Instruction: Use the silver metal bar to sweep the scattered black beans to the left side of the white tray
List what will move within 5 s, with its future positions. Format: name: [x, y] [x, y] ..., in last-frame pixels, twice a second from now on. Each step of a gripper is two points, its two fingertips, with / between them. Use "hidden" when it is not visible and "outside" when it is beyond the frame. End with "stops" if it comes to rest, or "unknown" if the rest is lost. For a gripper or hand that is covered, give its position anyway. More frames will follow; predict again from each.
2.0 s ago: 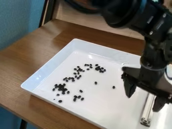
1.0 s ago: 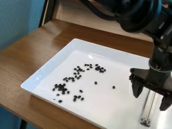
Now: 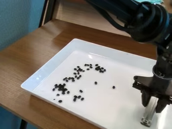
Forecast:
silver metal bar: [153, 102] [133, 100] [113, 98] [96, 91] [80, 81] [68, 79] [61, 75] [79, 71] [101, 72] [108, 78] [109, 79]
black beans: [77, 81] [77, 81] [77, 81] [76, 80] [74, 78] [69, 77] [66, 76] stops
black robot gripper: [145, 106]/[158, 113] [125, 103]/[137, 109] [105, 99]/[115, 106] [87, 91]/[97, 98] [71, 82]/[80, 88] [58, 79]/[66, 85] [52, 75]/[60, 81] [71, 71]/[80, 76] [94, 72]/[103, 78] [102, 78]/[111, 84] [102, 79]/[111, 84]

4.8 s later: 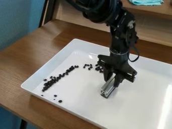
silver metal bar: [113, 82] [102, 76] [91, 70] [73, 72] [58, 75] [75, 72] [93, 68] [126, 75] [126, 83] [114, 82] [98, 73]
black beans: [66, 76] [65, 76] [64, 76] [58, 76] [52, 76] stops
black robot gripper: [106, 81]/[116, 87] [96, 76]/[105, 81] [85, 71]/[94, 74] [67, 76]/[77, 76] [49, 78]/[60, 81] [68, 73]/[78, 77] [86, 67]/[96, 73] [119, 75]/[130, 80] [118, 84]/[130, 89] [108, 83]/[118, 88] [92, 74]/[102, 77]

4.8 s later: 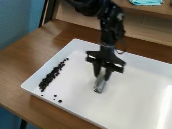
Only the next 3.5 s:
silver metal bar: [103, 76] [92, 69] [82, 72] [71, 70] [66, 64] [105, 65] [115, 74] [111, 78]
black robot gripper: [96, 77]/[106, 81] [86, 71]/[95, 73] [76, 74]/[87, 76] [64, 72]/[74, 75] [60, 66]/[70, 68] [99, 67]/[110, 69] [108, 76]/[119, 79] [101, 79]/[115, 84]

